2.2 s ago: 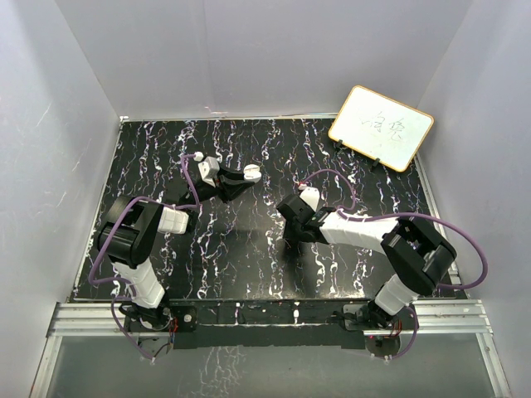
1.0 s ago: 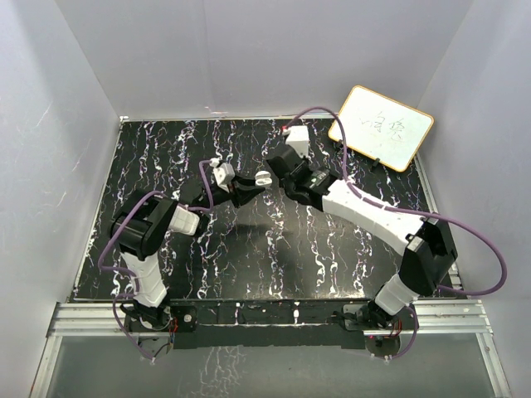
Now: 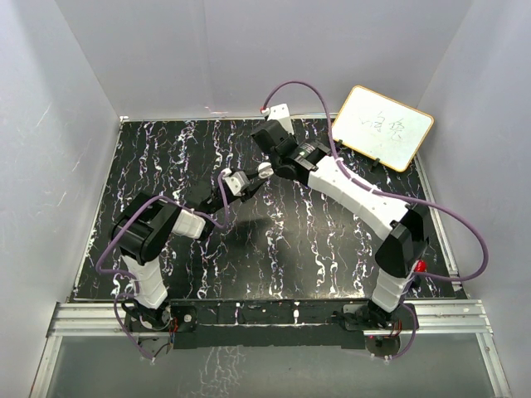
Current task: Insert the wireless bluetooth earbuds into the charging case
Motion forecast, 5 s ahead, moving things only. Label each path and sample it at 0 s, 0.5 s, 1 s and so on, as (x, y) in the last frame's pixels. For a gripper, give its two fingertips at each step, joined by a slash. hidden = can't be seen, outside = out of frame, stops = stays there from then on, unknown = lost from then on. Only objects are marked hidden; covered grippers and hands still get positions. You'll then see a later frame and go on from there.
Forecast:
robot's right gripper: (283, 159)/(289, 158) (281, 165)/(286, 163) (278, 167)/(284, 166) stops

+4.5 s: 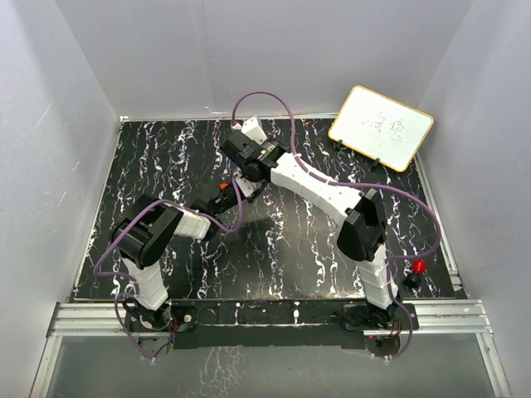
robot's left gripper: (271, 173)/(274, 178) (271, 173)/(274, 178) (271, 172)/(274, 178) (270, 171)/(274, 177) (270, 171)/(273, 177) (266, 170)/(269, 175) (273, 182)/(276, 188) (273, 184)/(276, 190) (274, 175)/(276, 180) (264, 171)/(267, 175) (266, 179)/(269, 181)
robot's right gripper: (276, 168)/(281, 165) (276, 168)/(280, 165) (275, 167)/(280, 165) (273, 166)/(277, 164) (270, 166)/(273, 164) (275, 160)/(285, 157) (268, 152)/(284, 147) (265, 167)/(282, 162) (273, 165)/(291, 162) (298, 160)/(321, 159) (302, 161)/(325, 160)

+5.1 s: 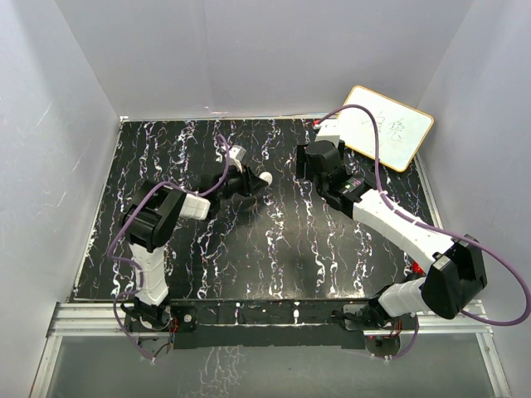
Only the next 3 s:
robot's left gripper: (264, 182)/(268, 183) (262, 186)/(266, 186) (257, 188)/(268, 189) (229, 153)/(255, 157) (179, 162)/(209, 153) (166, 174)/(195, 161) (130, 196)/(155, 172)
robot's right gripper: (303, 162)/(326, 161) (302, 165)/(325, 165) (301, 166)/(324, 166) (302, 170)/(325, 169) (306, 183)/(331, 185) (317, 171)/(347, 179) (332, 178)/(361, 191)

